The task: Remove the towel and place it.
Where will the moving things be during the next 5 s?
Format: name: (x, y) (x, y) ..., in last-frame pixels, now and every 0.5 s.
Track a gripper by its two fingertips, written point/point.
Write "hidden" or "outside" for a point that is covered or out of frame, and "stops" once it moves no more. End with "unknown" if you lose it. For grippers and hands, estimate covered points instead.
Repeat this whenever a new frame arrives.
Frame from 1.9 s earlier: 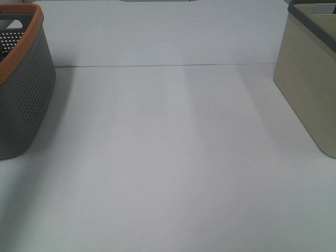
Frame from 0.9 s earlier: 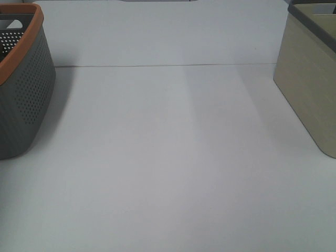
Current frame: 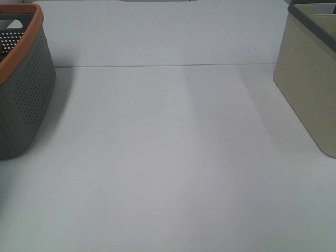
dark navy towel: hidden hidden hidden hidden (2, 47) (3, 35) (22, 22) (75, 31) (97, 35) (118, 39) (134, 41)

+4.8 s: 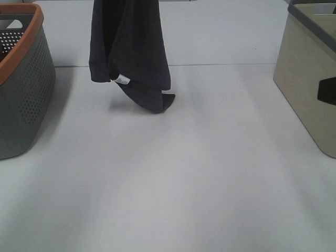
dark navy towel: (131, 42) (137, 39) (144, 36) (145, 32) (144, 29) (152, 31) (148, 30) (152, 31) (149, 31) (149, 35) (146, 45)
right gripper: (318, 96)/(320, 85) (276, 80)/(278, 72) (239, 62)/(241, 55) (203, 42)/(204, 36) (165, 23)/(167, 17) (136, 25)/(139, 12) (136, 56)/(140, 42) (141, 45)/(143, 41) (153, 48)/(154, 45) (166, 38)/(166, 35) (179, 46)/(178, 43)

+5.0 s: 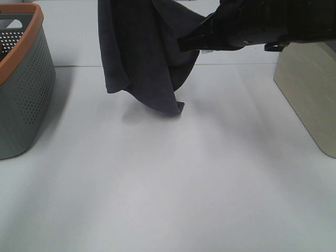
dark navy towel: (146, 45) (150, 39) (155, 33) (159, 27) (168, 23) (180, 24) (171, 68) (173, 88) (174, 102) (172, 122) (172, 136)
left gripper: outside outside outside outside outside outside (138, 53)/(140, 51) (137, 80)/(139, 79) (110, 105)/(113, 103) (92, 130)/(95, 129) (94, 132)/(98, 128)
right gripper: (179, 46)/(178, 43) (186, 32)/(185, 28) (192, 17)/(193, 14) (198, 3)/(200, 1) outside outside (214, 58)/(216, 60) (230, 103)/(233, 104) (241, 123)/(245, 124) (238, 158)/(243, 159) (230, 159)/(250, 160)

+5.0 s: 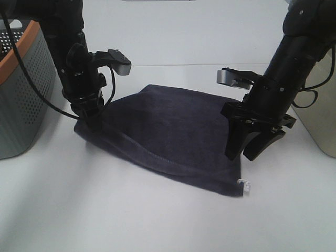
left gripper: (94, 132)/(98, 128) (110, 119)/(115, 115) outside outside outside outside outside outside outside outside outside
right gripper: (230, 159)/(250, 160) (221, 139)/(250, 142) outside outside outside outside outside outside outside outside outside

